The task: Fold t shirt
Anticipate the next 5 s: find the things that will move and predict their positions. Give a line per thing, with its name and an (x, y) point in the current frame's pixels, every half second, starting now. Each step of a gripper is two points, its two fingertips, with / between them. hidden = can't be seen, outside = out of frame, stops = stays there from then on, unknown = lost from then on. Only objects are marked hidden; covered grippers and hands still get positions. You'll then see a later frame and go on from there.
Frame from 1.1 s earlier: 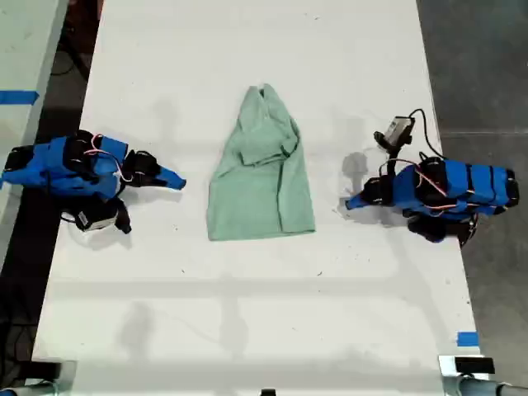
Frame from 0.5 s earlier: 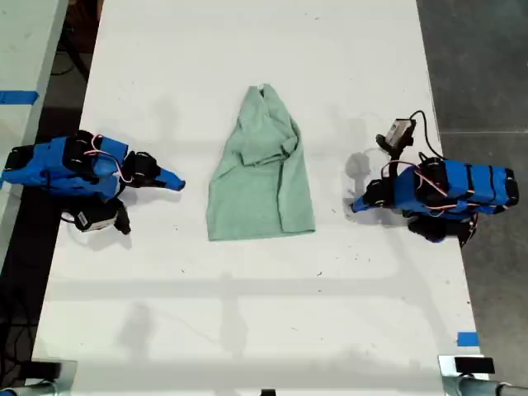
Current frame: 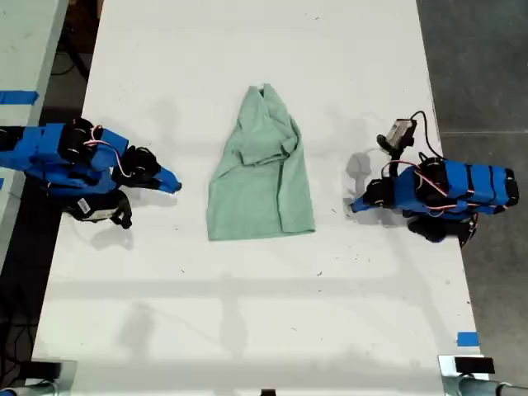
robot's left gripper: (182, 187)/(182, 188) (205, 201)/(191, 203) (218, 205)/(211, 205) (209, 201)/(209, 201) (249, 207)/(248, 207) (271, 208)/(269, 208) (271, 206)/(264, 205) (218, 161)/(218, 161) (195, 195)/(195, 195) (188, 184)/(188, 184) (188, 183)/(188, 183)

